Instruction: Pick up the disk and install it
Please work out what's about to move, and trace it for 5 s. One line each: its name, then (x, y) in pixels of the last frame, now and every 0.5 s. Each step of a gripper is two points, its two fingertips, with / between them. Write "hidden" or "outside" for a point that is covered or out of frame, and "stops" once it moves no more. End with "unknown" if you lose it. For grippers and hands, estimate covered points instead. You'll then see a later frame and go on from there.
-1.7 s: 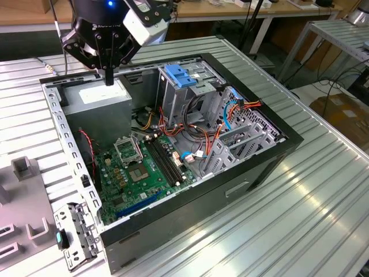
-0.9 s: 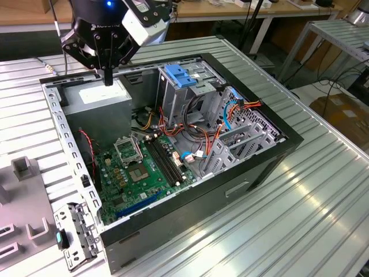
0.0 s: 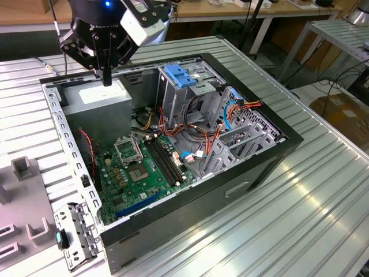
gripper: (108, 84)/(108, 84) (108, 84)/(108, 84) (107, 84)/(107, 85) (106, 85)/(106, 85) (103, 85)/(103, 86) (99, 86)/(99, 86) (91, 87)/(90, 87) (86, 89)/(85, 89) (81, 90)/(81, 90) (76, 91)/(76, 91) (72, 92)/(71, 92)

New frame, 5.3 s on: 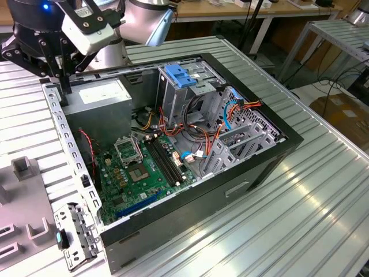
gripper: (69, 92)/(68, 92) (63, 94)/(63, 94) (59, 95)/(59, 95) (55, 96)/(54, 96) (49, 97)/(49, 97) (44, 98)/(43, 98) (39, 99)/(38, 100) (35, 100)/(35, 100) (30, 102)/(29, 102) (25, 103)/(25, 103) (21, 104)/(20, 104)

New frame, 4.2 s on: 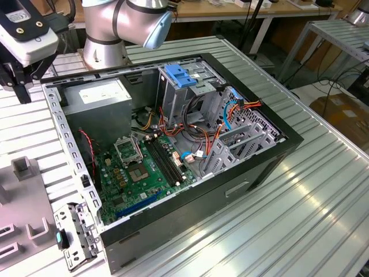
gripper: (28, 102)/(27, 102) (23, 103)/(23, 103) (18, 104)/(18, 104) (13, 105)/(13, 105) (8, 107)/(7, 107) (3, 108)/(3, 108) outside outside outside outside outside

